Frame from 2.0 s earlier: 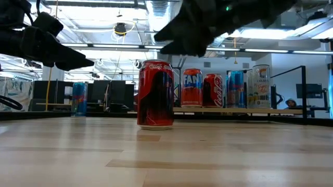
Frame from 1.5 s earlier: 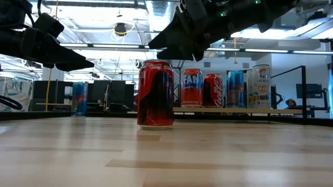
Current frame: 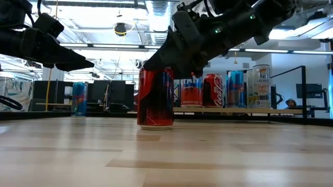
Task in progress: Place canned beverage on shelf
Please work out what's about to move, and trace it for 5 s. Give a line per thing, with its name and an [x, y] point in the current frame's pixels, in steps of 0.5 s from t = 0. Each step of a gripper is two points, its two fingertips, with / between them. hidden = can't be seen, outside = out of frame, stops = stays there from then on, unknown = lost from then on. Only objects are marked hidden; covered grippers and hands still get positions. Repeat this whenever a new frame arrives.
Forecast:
red Coca-Cola can: [156, 95] [174, 96] [199, 98] [209, 98] [209, 98] [209, 98] [209, 98] [210, 98] [209, 98] [213, 99] [213, 99]
robot's right gripper: [147, 67]/[158, 77] [164, 72]/[182, 79] [186, 73]/[205, 81] [194, 76]/[213, 81] [197, 47]/[207, 57] [199, 63]/[199, 69] [206, 71]/[202, 76] [207, 83]/[206, 87] [203, 83]/[216, 91] [208, 86]/[226, 92] [207, 85]/[226, 92]

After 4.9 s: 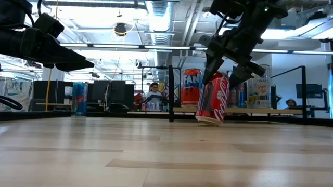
red Coca-Cola can: [213, 99] [212, 99] [210, 99] [209, 99] [205, 99] [219, 81] [219, 85] [217, 88] stops
robot's right gripper: [207, 86]/[226, 92] [198, 76]/[218, 85] [196, 54]/[215, 64] [196, 73]/[218, 78] [191, 87]/[214, 89] [207, 71]/[226, 74] [209, 72]/[226, 73] [207, 78]/[225, 79] [207, 79]/[226, 80] [205, 77]/[224, 77] [202, 61]/[220, 61]

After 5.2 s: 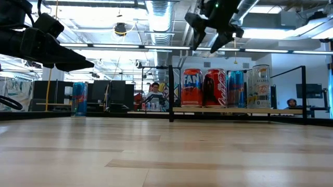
robot's left gripper: [93, 65]/[85, 59] [93, 65]/[85, 59] [93, 65]/[85, 59] [93, 65]/[85, 59] [93, 65]/[85, 59] [93, 65]/[85, 59] [93, 65]/[85, 59] [94, 64]/[86, 58] [91, 71]/[89, 47] [94, 49]/[103, 45] [90, 70]/[99, 69]
robot's right gripper: [195, 50]/[213, 52] [208, 64]/[208, 64] [209, 66]/[209, 66] [211, 68]/[211, 68] [213, 70]/[213, 70] [216, 72]/[216, 71] [204, 40]/[204, 40] [202, 19]/[202, 20] [219, 20]/[220, 20] [225, 37]/[225, 37] [227, 34]/[227, 35]

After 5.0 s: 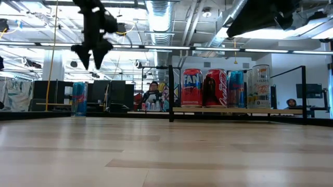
blue Red Bull can: [79, 99] [79, 99] [79, 99] [79, 99] [81, 99] [84, 97] [97, 86] [124, 74] [146, 84] [160, 92] [162, 92]
robot's left gripper: [90, 70]/[99, 69] [81, 79]/[88, 82] [82, 83]/[87, 85] [81, 86]/[85, 88] [78, 92]/[80, 92] [78, 92]/[80, 92] [94, 80]/[96, 76] [122, 56]/[116, 48] [151, 68]/[145, 60] [155, 81]/[146, 75] [157, 64]/[146, 53]
robot's right gripper: [227, 34]/[227, 35] [234, 29]/[234, 30] [234, 29]/[234, 30] [234, 32]/[234, 32] [235, 32]/[236, 32] [235, 32]/[236, 32] [236, 32]/[236, 32] [239, 17]/[239, 18] [239, 14]/[239, 15] [241, 18]/[241, 18] [241, 18]/[241, 18]

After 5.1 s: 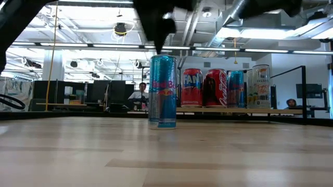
blue Red Bull can: [162, 92] [162, 92] [162, 92] [162, 92] [162, 92] [161, 92] [161, 92] [160, 92] [167, 87] [202, 76] [244, 69]
robot's left gripper: [157, 56]/[146, 44] [120, 3]/outside [89, 20]/[85, 12] [89, 36]/[90, 27] [90, 42]/[91, 33] [90, 42]/[90, 34] [89, 43]/[90, 36] stops
robot's right gripper: [240, 16]/[240, 17] [208, 3]/[208, 4] [166, 12]/[170, 21] [155, 21]/[163, 40] [154, 51]/[164, 61] [152, 54]/[163, 63] [155, 55]/[166, 64] [154, 66]/[164, 73] [154, 63]/[164, 69] [192, 34]/[197, 40] [241, 51]/[246, 54]

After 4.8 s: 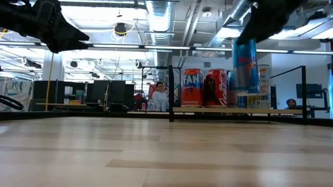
blue Red Bull can: [245, 66] [243, 73] [241, 80] [239, 87] stops
robot's left gripper: [89, 45]/[90, 38] [89, 45]/[90, 37] [89, 46]/[90, 37] [88, 46]/[90, 38] [88, 46]/[90, 38] [89, 45]/[89, 36] [90, 34]/[79, 18] [22, 27]/outside outside outside outside
robot's right gripper: [236, 42]/[240, 46] [237, 60]/[243, 62] [234, 67]/[240, 68] [232, 71]/[240, 72] [232, 69]/[242, 69] [223, 29]/[231, 36] outside/[221, 12] outside/[219, 14] outside/[217, 13] outside/[217, 13] outside/[216, 14]

